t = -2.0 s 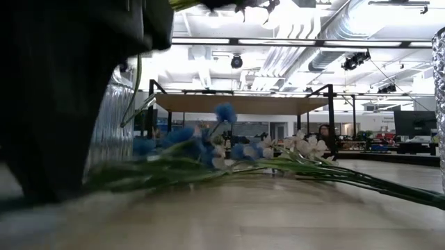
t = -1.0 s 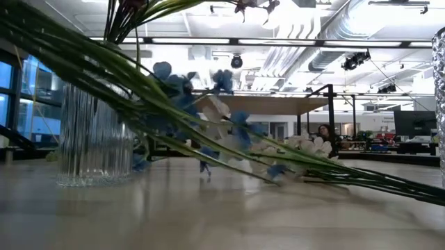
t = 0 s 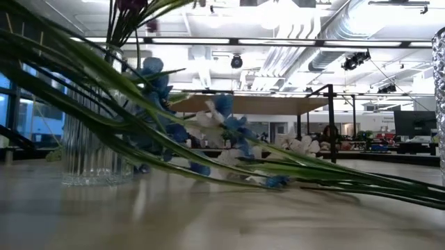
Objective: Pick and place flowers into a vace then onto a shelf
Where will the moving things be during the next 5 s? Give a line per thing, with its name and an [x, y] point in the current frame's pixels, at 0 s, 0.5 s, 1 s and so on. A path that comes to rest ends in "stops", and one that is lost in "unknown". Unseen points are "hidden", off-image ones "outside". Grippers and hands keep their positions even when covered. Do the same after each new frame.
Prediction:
blue artificial flower bunch: [122, 108] [174, 76] [202, 63] [231, 49] [256, 37] [267, 30] [269, 23] [268, 16] [268, 10] hidden hidden
white artificial flower bunch: [321, 164] [334, 158] [337, 158] [341, 158] [344, 158] [341, 157] [325, 151] [313, 152] [306, 159] stops
dark purple artificial flower bunch: [132, 19] [136, 19] [136, 20] [137, 20] [138, 21] [138, 24] stops

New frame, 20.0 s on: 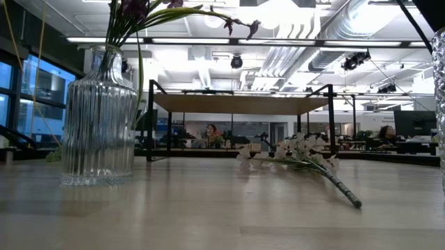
blue artificial flower bunch: hidden hidden [109, 12] [107, 16] [108, 19] [113, 21] [114, 22] [125, 24] stops
ribbed clear glass vase: [100, 119] [100, 119] [100, 119] [106, 121] [109, 121] [111, 122] [117, 123] [137, 124] stops
dark purple artificial flower bunch: [140, 24] [140, 24] [140, 25] [142, 28] [142, 30] [143, 31] [145, 28] [159, 29] stops

